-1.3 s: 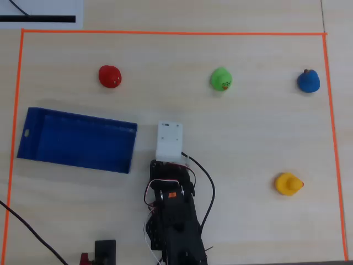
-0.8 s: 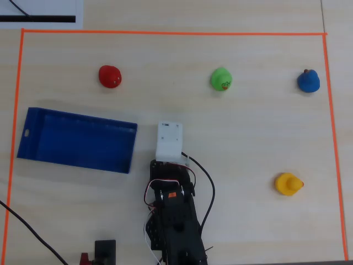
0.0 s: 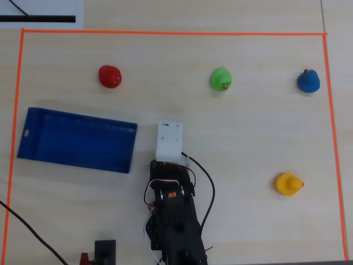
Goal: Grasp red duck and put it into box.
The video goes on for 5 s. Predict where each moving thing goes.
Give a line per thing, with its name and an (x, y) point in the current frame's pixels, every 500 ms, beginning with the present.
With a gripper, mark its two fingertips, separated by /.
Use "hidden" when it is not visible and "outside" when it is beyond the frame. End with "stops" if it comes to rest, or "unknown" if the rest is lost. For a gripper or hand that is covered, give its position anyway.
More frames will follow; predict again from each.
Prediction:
gripper: (166, 163)/(159, 162) (166, 163)/(159, 162) (167, 163)/(161, 162) (169, 163)/(163, 162) (169, 163)/(167, 163) (171, 109)/(154, 109) (141, 77)/(125, 80) (127, 79)/(110, 82) (116, 73)/(98, 76) (116, 70)/(99, 73) (117, 73)/(101, 75)

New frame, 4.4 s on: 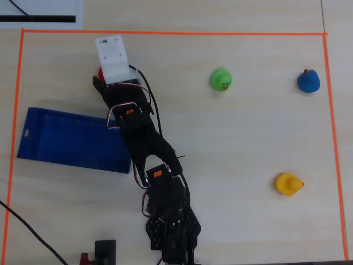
red duck: (110, 76) (111, 76) (113, 77) hidden hidden hidden hidden (68, 150) stops
gripper: (116, 71)/(98, 74) (118, 75)/(101, 77) (116, 73)/(112, 73) (98, 86)/(94, 85) (65, 132)/(60, 131) (74, 137)/(58, 135) (115, 72)/(114, 72) (152, 89)/(152, 89) (166, 110)/(166, 110) (170, 160)/(170, 160) (170, 163)/(170, 163)

